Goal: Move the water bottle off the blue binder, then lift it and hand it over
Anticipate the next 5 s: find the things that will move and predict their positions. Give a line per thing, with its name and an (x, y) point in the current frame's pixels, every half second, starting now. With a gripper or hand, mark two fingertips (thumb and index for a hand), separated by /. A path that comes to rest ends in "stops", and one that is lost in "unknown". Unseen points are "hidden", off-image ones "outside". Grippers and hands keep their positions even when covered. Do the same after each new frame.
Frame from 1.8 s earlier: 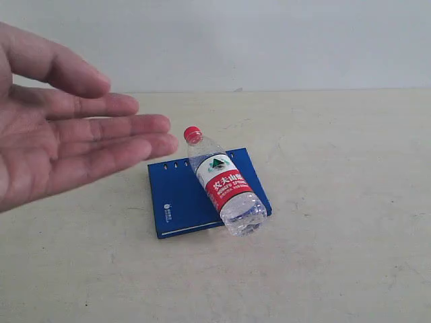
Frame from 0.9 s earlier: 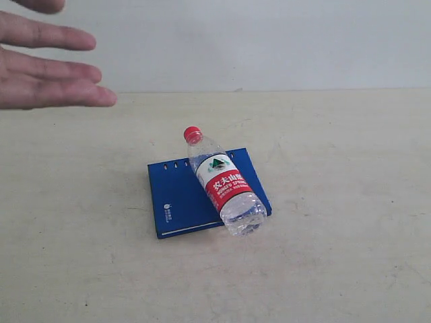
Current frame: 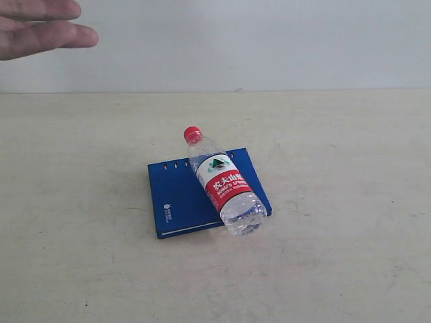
human hand: (44, 0)/(73, 0) (72, 22)/(84, 35) (54, 15)/(71, 31) (24, 0)/(53, 18) (22, 0)/(46, 22) (18, 8)/(37, 32) (3, 4)/(23, 30) outside outside outside outside
robot's right gripper: outside (239, 111)/(249, 109) (153, 94)/(189, 84) (168, 137)/(201, 126) (174, 136)/(193, 130) (174, 132)/(192, 125) (146, 105)/(177, 96) (75, 76)/(99, 68) outside (231, 126)/(234, 124) (157, 91)/(187, 81)

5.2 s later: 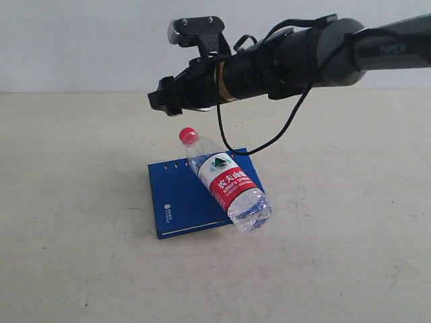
clear water bottle with red cap and label: (226, 181) (226, 181) (226, 185) (240, 174) (265, 127) (316, 104) (332, 100) (307, 106) (309, 104) (313, 103) (322, 102)
human hand: outside (30, 85)/(46, 105) (44, 83)/(48, 90) (24, 79)/(28, 88) (28, 86)/(33, 93) (38, 87)/(43, 94) (37, 87)/(44, 95) (40, 87)/(48, 96) (38, 90)/(48, 98) (40, 73)/(52, 84) (47, 28)/(60, 46)
robot's right gripper: (152, 102)/(181, 95) (167, 130)/(194, 120) (179, 149)/(206, 139) (186, 125)/(201, 119) (232, 64)/(250, 58) (295, 38)/(316, 32) (305, 35)/(326, 27) (283, 44)/(303, 37) (304, 38)/(324, 35) (285, 47)/(312, 37) outside

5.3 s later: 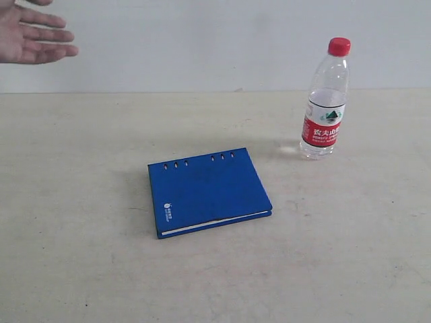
blue ring binder: (207, 192) (207, 192) (207, 192) (207, 192) (207, 192) (207, 192) (207, 192) (210, 195) (232, 209) (249, 217) (252, 218)
robot's left gripper: outside outside outside outside outside (64, 185)/(77, 184) (128, 143)/(149, 135) (153, 162)/(172, 161) (171, 197)/(184, 195) (196, 213)/(211, 211) (196, 214)/(212, 212)
robot's right gripper: outside outside (302, 116)/(302, 116) (207, 252)/(240, 219) (205, 201)/(239, 174) (227, 265)/(263, 256) (185, 287)/(218, 281) (174, 282)/(207, 280) (198, 219)/(230, 223) (267, 215)/(296, 234) (280, 226)/(307, 246)

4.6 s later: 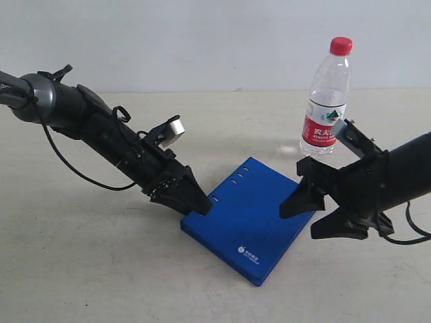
blue ring binder: (252, 218) (252, 218) (251, 216) (252, 210) (253, 206) (256, 197) (244, 184) (244, 183) (242, 183) (239, 183) (224, 172)
robot's left gripper: (196, 214)/(212, 212) (196, 214)/(212, 212) (197, 213)/(212, 210) (198, 211)/(214, 209) (206, 203)/(221, 200) (210, 197)/(224, 194) (188, 176)/(199, 175) (188, 182)/(200, 179) (186, 183)/(200, 183) (198, 161)/(210, 158) (225, 166)/(229, 167)
robot's right gripper: (277, 213)/(305, 232) (276, 223)/(302, 243) (258, 205)/(277, 227) (257, 194)/(274, 216) (263, 192)/(274, 207) (280, 203)/(281, 204) (262, 190)/(262, 190) (260, 190)/(260, 191) (258, 190)/(259, 190) (254, 190)/(254, 190) (257, 195)/(270, 198)

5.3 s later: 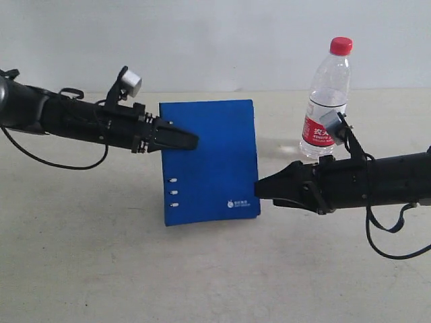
blue ring binder: (210, 161) (174, 136) (137, 98) (120, 54) (170, 17) (162, 40) (118, 61) (92, 103) (88, 124) (92, 107) (94, 100)
human hand: outside outside outside (154, 10)/(138, 7) outside outside (77, 14)/(76, 46) (36, 64)/(50, 98) (31, 78)/(45, 113) (25, 57)/(41, 94) (27, 48)/(42, 86)
robot's left gripper: (195, 144)/(199, 144) (157, 118)/(165, 122) (97, 52)/(109, 59) (75, 22)/(94, 35) outside outside outside stops
robot's right gripper: (253, 190)/(270, 199) (271, 204)/(271, 204) (314, 132)/(314, 132) (326, 137)/(326, 137) (322, 137)/(322, 137) outside outside outside outside outside outside

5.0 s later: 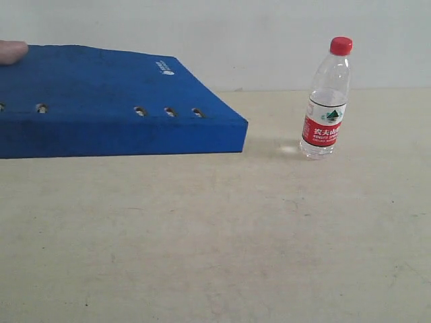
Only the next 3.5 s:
blue ring binder: (94, 100) (94, 99) (93, 100) (93, 107) (94, 107) (95, 104) (90, 116) (84, 131)
human hand: (27, 48)/(42, 86) (27, 45)/(42, 84) (27, 46)/(42, 85) (29, 53)/(43, 91) (30, 53)/(44, 92) (31, 50)/(45, 89) (36, 66)/(48, 103) (43, 87)/(52, 121)

